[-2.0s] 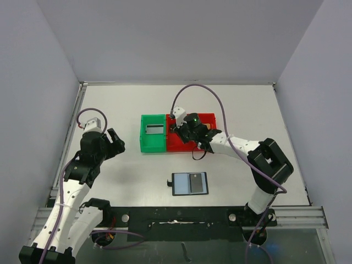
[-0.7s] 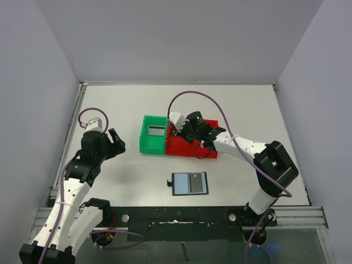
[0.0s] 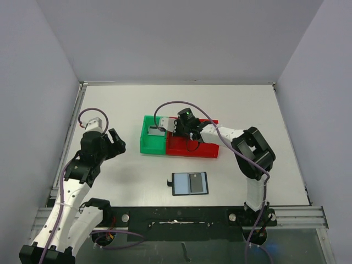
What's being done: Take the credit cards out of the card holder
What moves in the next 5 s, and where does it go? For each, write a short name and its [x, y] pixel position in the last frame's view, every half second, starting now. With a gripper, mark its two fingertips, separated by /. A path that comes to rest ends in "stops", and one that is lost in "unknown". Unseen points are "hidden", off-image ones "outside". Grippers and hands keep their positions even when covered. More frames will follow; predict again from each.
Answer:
robot's left gripper: [111, 148]/[124, 143] [111, 148]/[124, 143] [111, 148]/[124, 143] [111, 148]/[124, 143] [111, 148]/[124, 143] [111, 148]/[124, 143] [111, 148]/[124, 143] [111, 148]/[124, 143] [112, 148]/[125, 144] [113, 149]/[126, 144] [129, 144]/[139, 141]
robot's right gripper: [181, 127]/[181, 127] [182, 133]/[182, 127] [179, 132]/[181, 125] [176, 130]/[181, 123] [175, 133]/[177, 132] [174, 135]/[175, 134] [178, 133]/[179, 133] [174, 133]/[179, 132] [174, 137]/[179, 136] [181, 146]/[186, 144] [191, 149]/[200, 148]

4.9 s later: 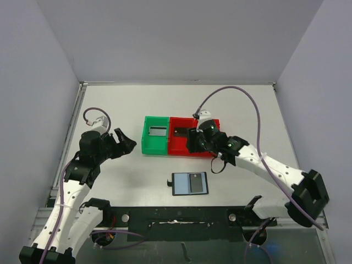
black card holder: [190, 184] [190, 184] [190, 184] [189, 184] [189, 184] [188, 184] [186, 185] [185, 185] [184, 184] [183, 184] [181, 183]
black credit card: [196, 183] [196, 183] [196, 183] [195, 183] [195, 183] [194, 184] [192, 184] [191, 184] [190, 184] [189, 184] [187, 184]
robot's left gripper: [124, 146]/[135, 142] [163, 157]/[173, 157] [180, 170]/[188, 170] [185, 177]/[190, 176] [188, 180]/[189, 180] [187, 183]/[187, 183] [186, 183]/[188, 182] [185, 183]/[186, 183] [186, 182]/[186, 182] [185, 181]/[185, 181] [181, 181]/[182, 181]
robot's right gripper: [187, 145]/[196, 143] [200, 164]/[206, 165] [199, 178]/[202, 178] [199, 181]/[201, 182] [200, 182]/[201, 182] [202, 178]/[204, 178] [198, 181]/[199, 181] [197, 182]/[197, 183] [197, 180]/[199, 180] [192, 181]/[195, 182] [190, 180]/[192, 181]

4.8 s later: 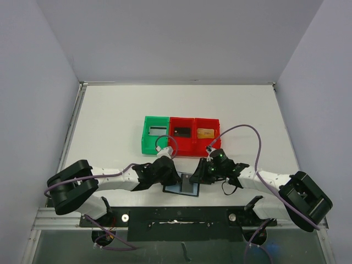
black credit card: [188, 184] [187, 183] [185, 184] [184, 184] [179, 183] [177, 182] [177, 183] stops
robot's left gripper: [182, 181]/[182, 181] [182, 182]/[182, 182] [180, 182]/[180, 182] [178, 181]/[178, 181] [175, 181]/[175, 181] [172, 179]/[172, 179] [172, 181]/[173, 180] [172, 182]/[174, 182] [173, 182]/[173, 182] stops
robot's right gripper: [191, 180]/[193, 181] [190, 180]/[192, 181] [190, 180]/[192, 181] [189, 180]/[191, 181] [189, 180]/[191, 180] [188, 176]/[191, 176] [180, 181]/[183, 181] [178, 181]/[181, 181] [178, 180]/[181, 181] [180, 179]/[184, 179] [177, 176]/[181, 176]

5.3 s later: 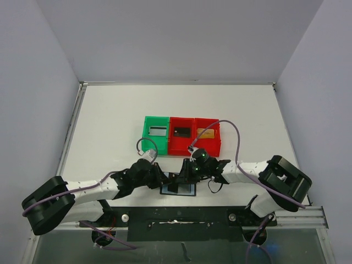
black credit card: [174, 183] [172, 180] [171, 175] [172, 169] [175, 167] [176, 166] [177, 164] [177, 162] [177, 160] [179, 159] [186, 154]
robot's left gripper: [171, 182]/[172, 182] [172, 182]/[172, 182] [169, 177]/[169, 177] [171, 170]/[171, 170] [175, 169]/[175, 169] [175, 167]/[175, 167] [175, 165]/[175, 165] [176, 163]/[176, 163] [176, 161]/[176, 161] [175, 163]/[176, 162] [166, 163]/[171, 161]
robot's right gripper: [176, 182]/[178, 182] [176, 180]/[180, 180] [182, 164]/[193, 166] [188, 158]/[198, 159] [183, 161]/[187, 160] [183, 162]/[184, 162] [182, 160]/[182, 160] [180, 162]/[180, 161] [178, 159]/[178, 159] [178, 160]/[178, 160] [187, 154]/[187, 154]

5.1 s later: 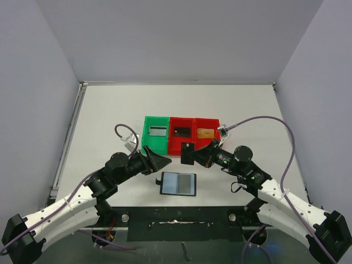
black credit card: [188, 153] [191, 150] [191, 146] [190, 139] [187, 132] hidden hidden hidden hidden hidden hidden
robot's left gripper: [164, 162]/[171, 160] [134, 151]/[146, 146] [111, 144]/[123, 139] [107, 142]/[120, 138] stops
robot's right gripper: [188, 153]/[188, 153] [193, 152]/[193, 152] [194, 152]/[194, 152] [193, 143]/[193, 143] [193, 133]/[193, 133] [185, 130]/[185, 130] [181, 128]/[181, 128] [182, 132]/[183, 130] [182, 132]/[183, 129] [183, 135]/[183, 132] [181, 132]/[182, 126]

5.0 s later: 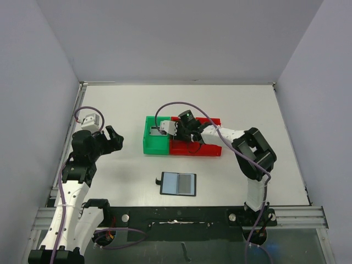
robot's left gripper: [109, 140]/[122, 137] [110, 141]/[124, 138] [122, 142]/[134, 141] [168, 166]/[178, 169] [166, 176]/[176, 177] [165, 182]/[170, 181] [163, 184]/[166, 184] stops
robot's right gripper: [181, 134]/[182, 128] [184, 120]/[192, 109] [196, 132]/[214, 129] [187, 164]/[201, 167] [187, 172]/[196, 176] [187, 178]/[192, 180] [186, 180]/[190, 181] [186, 177]/[190, 178] [186, 178]/[190, 179] [186, 179]/[187, 180] [186, 178]/[186, 178]

